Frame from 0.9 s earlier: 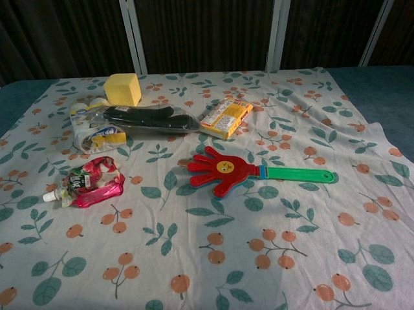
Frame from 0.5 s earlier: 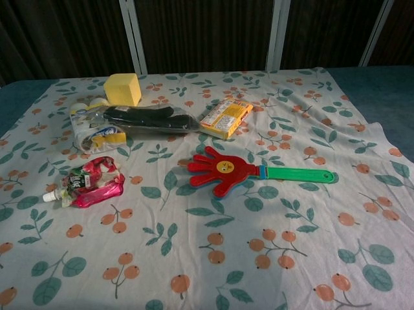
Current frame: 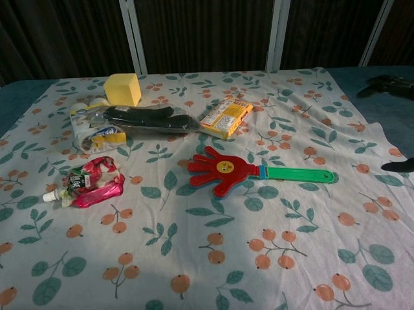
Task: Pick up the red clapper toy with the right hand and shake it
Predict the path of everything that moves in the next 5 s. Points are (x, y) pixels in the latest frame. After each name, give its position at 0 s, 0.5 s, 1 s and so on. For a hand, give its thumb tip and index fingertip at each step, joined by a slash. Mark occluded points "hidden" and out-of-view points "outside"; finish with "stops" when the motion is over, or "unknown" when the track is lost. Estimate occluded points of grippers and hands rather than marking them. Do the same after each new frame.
red hand-shaped clapper toy with green handle: (257, 172) (257, 172) (257, 172) (257, 172) (256, 171) (255, 167) (250, 161) (245, 147) (233, 95) (232, 59) (225, 79)
right five-fingered robot hand: (382, 167)/(358, 96) (304, 168)/(299, 143) (281, 182)/(278, 160) (277, 183)/(275, 165) (275, 183)/(274, 167) (272, 177)/(273, 162) (267, 169)/(269, 156) (262, 157)/(264, 144) (255, 116)/(258, 103) (258, 89)/(261, 75) (251, 104)/(254, 89)

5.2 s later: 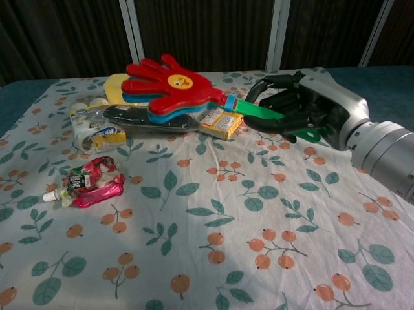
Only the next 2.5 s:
red hand-shaped clapper toy with green handle: (218, 99) (261, 28) (243, 88) (234, 157) (239, 175) (239, 175)
right five-fingered robot hand: (244, 119)/(246, 105) (283, 58)/(287, 42) (266, 112)/(269, 95) (254, 167)/(256, 151) (283, 180)/(266, 126) outside

